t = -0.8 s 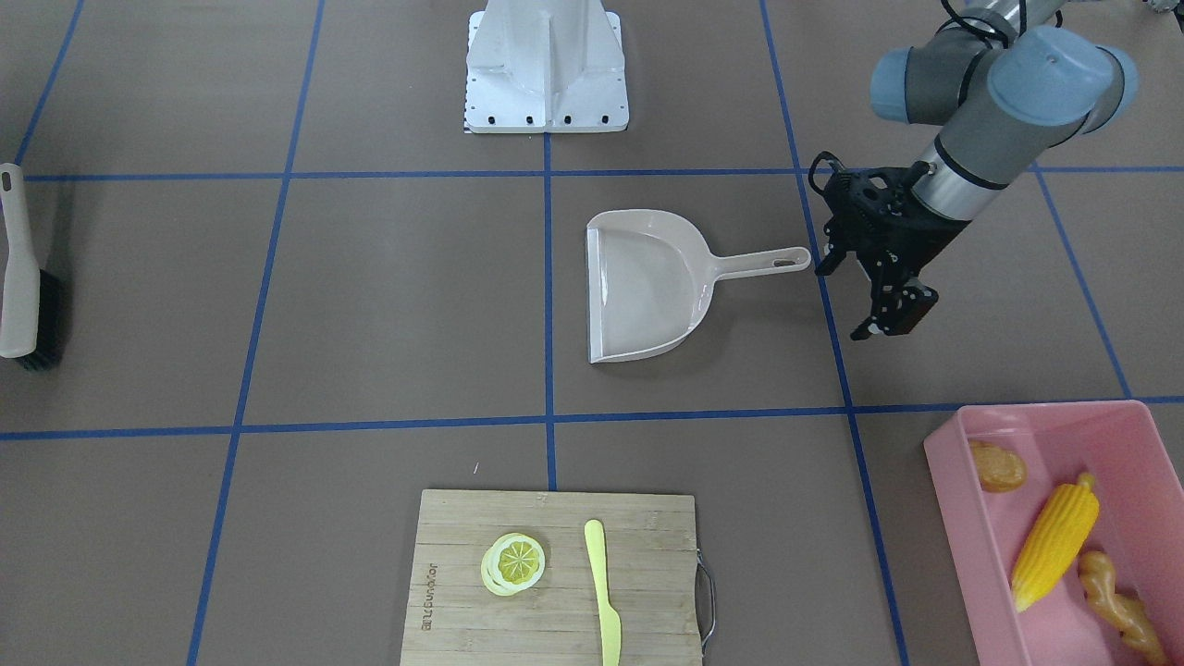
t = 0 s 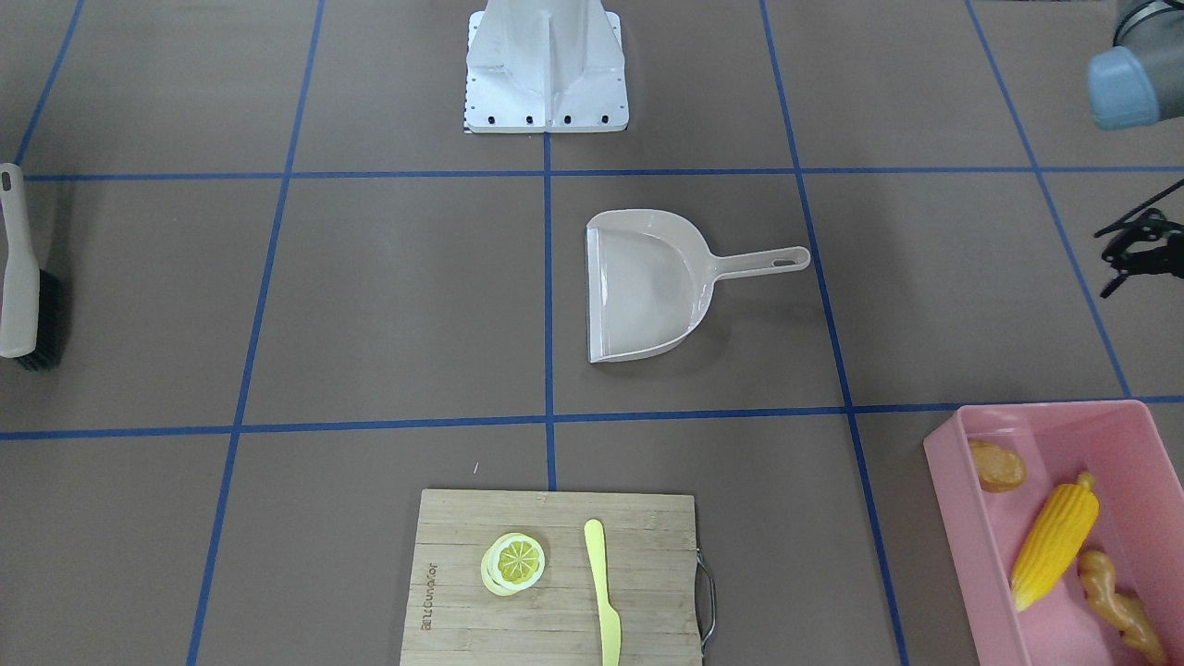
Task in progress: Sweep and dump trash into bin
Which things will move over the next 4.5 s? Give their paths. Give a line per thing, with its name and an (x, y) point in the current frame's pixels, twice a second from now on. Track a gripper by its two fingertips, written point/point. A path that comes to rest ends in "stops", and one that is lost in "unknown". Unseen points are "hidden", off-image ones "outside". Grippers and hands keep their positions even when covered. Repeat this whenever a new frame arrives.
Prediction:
robot's left gripper: outside/(1108, 293) outside outside outside outside stops

